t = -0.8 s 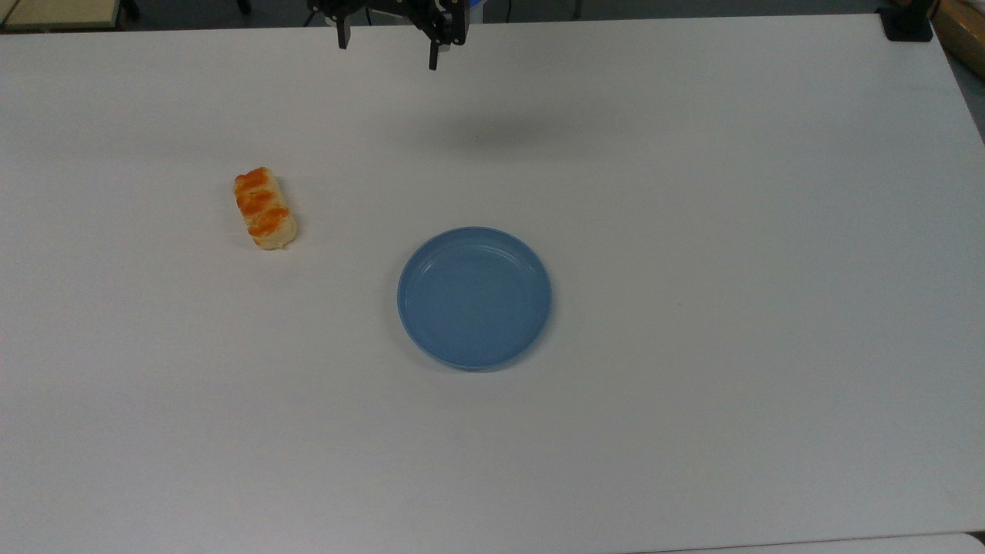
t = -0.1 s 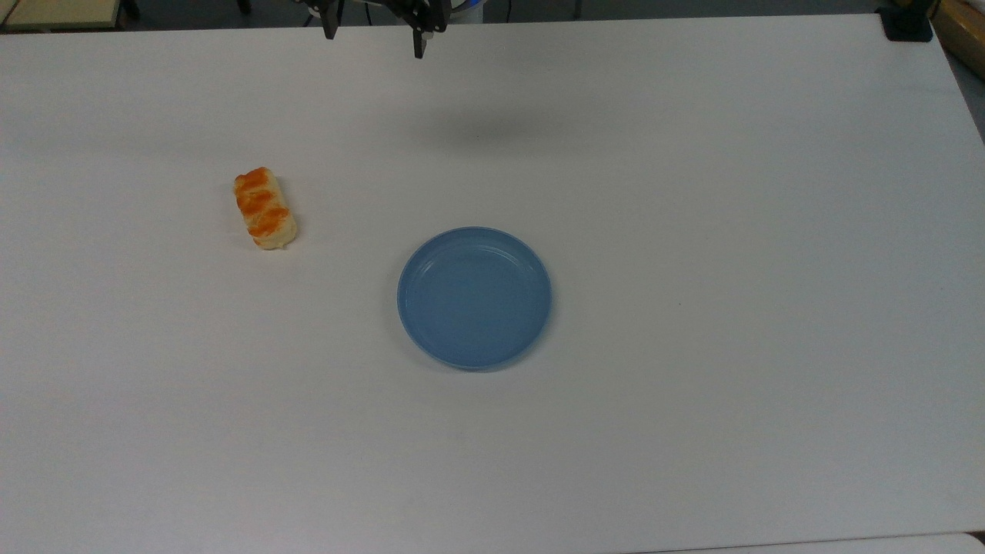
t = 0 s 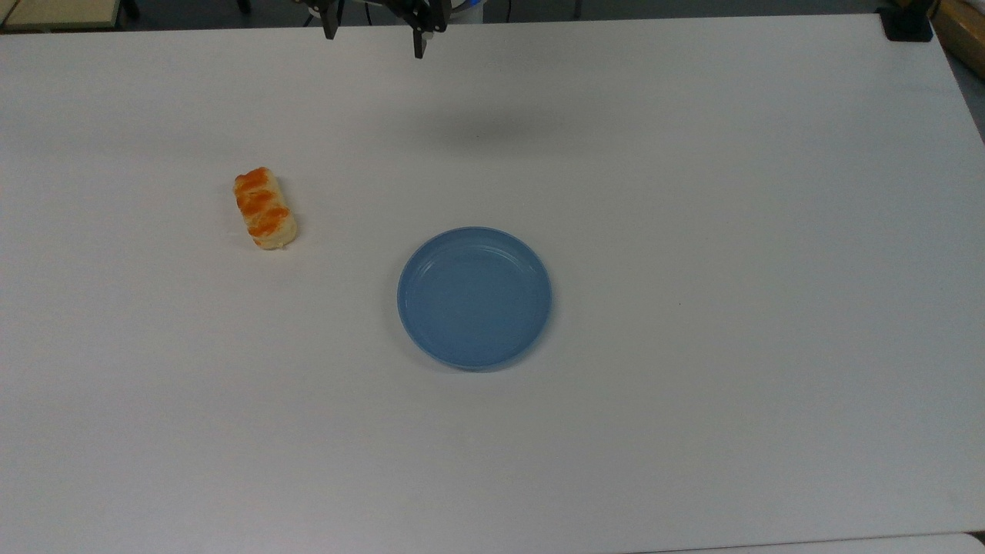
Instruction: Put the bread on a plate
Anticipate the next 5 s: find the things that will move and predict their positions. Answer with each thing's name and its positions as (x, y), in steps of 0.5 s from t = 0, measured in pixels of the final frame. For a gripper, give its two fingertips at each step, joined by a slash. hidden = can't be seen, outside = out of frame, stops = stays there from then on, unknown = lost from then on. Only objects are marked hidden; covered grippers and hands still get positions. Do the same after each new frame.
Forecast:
bread roll: (265, 209) (265, 209) (265, 209) (264, 210) (264, 213) (276, 232) (431, 254) (472, 277) (488, 294) stops
gripper: (335, 33)/(416, 49) (333, 68)/(412, 79) (237, 159)/(309, 165) (213, 202)/(281, 197) (244, 216)/(292, 209) (251, 230)/(278, 227) (412, 259)/(441, 258) (471, 282)/(507, 283) (449, 273)/(519, 280) (359, 137)/(438, 156) (318, 52)/(399, 69)

